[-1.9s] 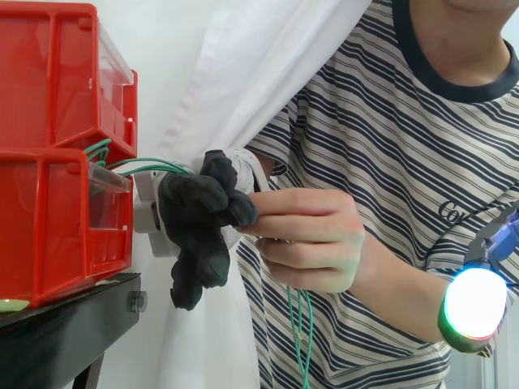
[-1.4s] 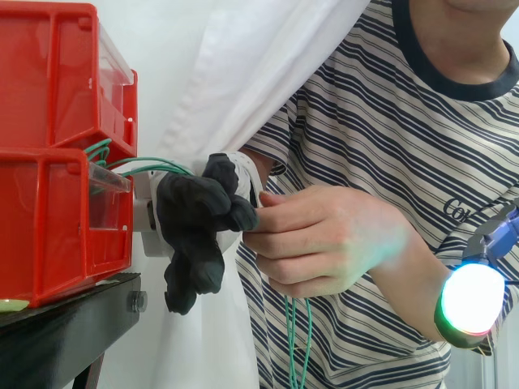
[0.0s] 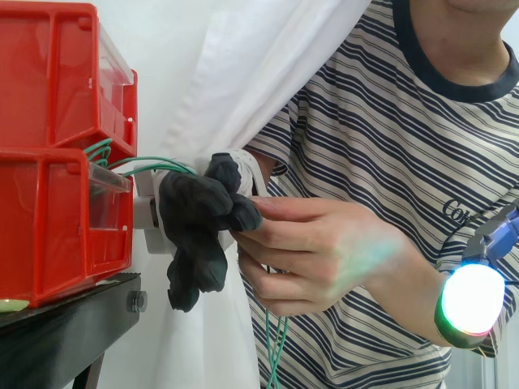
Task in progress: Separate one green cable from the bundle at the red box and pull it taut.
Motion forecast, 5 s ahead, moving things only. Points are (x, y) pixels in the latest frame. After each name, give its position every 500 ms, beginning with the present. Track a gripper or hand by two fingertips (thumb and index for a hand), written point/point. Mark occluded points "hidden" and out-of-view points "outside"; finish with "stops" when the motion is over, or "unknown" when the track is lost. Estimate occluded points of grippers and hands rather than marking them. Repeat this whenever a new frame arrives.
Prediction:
green cable bundle: (231, 222) (221, 230) (211, 237) (204, 239) (201, 241) (199, 242) stops
left hand in black glove: (251, 220)/(225, 206) (208, 177)/(149, 261) (230, 211)/(199, 276) (248, 215)/(226, 297) (269, 235)/(264, 319) (292, 257)/(306, 341) (325, 274)/(351, 352) (403, 266)/(410, 320) outside outside outside
right bare hand: (252, 202)/(236, 226) (219, 228)/(210, 237) (203, 228)/(194, 239) (213, 230)/(192, 248) (227, 226)/(206, 239) (241, 221)/(223, 225) (253, 217)/(237, 214) outside outside outside outside

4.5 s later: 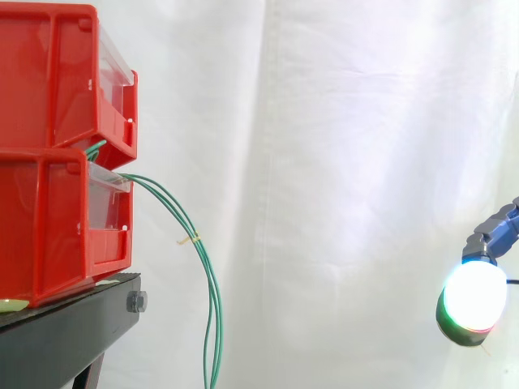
robot gripper with glowing fingertips: (471, 324)/(517, 332) (471, 324)/(517, 333) (471, 324)/(517, 333) (471, 324)/(517, 334) (471, 324)/(517, 334) (471, 324)/(517, 334) (471, 324)/(517, 334) (471, 324)/(517, 332) (473, 324)/(517, 332) (483, 321)/(517, 328) (483, 321)/(517, 328)

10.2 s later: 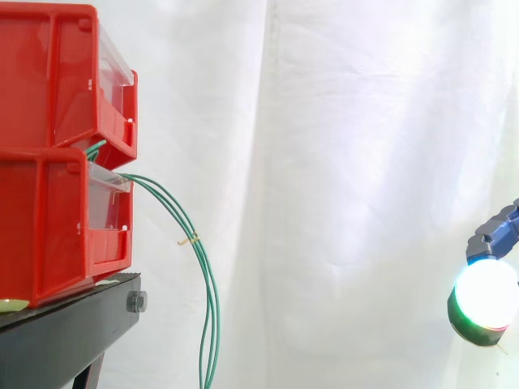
robot gripper with glowing fingertips: (485, 323)/(517, 328) (485, 324)/(517, 328) (487, 324)/(517, 327) (501, 308)/(517, 307) (515, 296)/(517, 292) (516, 296)/(517, 291) (517, 289)/(517, 282) (517, 289)/(517, 282) (495, 323)/(517, 326) stops

